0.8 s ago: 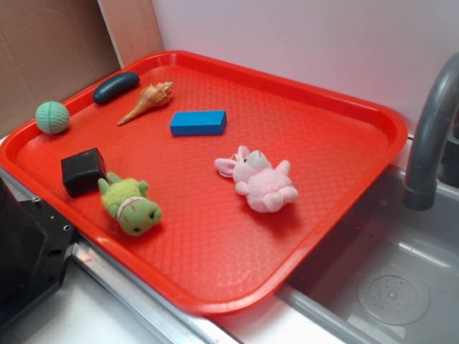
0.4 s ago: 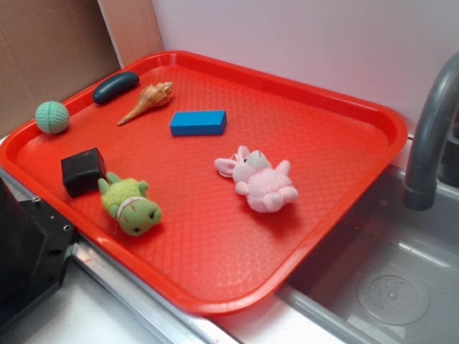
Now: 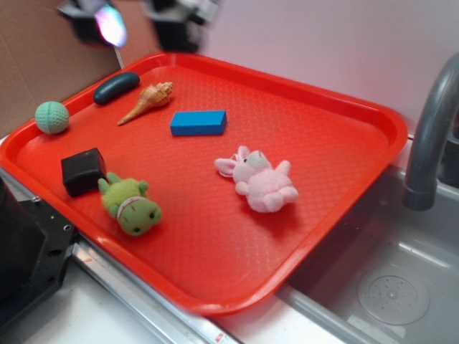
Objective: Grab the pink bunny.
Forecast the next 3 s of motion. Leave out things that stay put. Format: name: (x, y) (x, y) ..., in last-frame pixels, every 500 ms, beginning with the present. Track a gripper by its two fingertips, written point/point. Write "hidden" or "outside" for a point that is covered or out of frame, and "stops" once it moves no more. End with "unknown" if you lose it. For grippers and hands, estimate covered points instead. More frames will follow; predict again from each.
pink plush bunny: (260, 181) (260, 181) (260, 181) (266, 182) (228, 133) (176, 75) (138, 48)
robot's right gripper: (123, 65)/(182, 72) (159, 89)/(221, 95) (207, 145)/(271, 139) (250, 202)/(311, 196) (249, 179)/(294, 180) (186, 87)/(226, 95) (143, 55)/(178, 60)

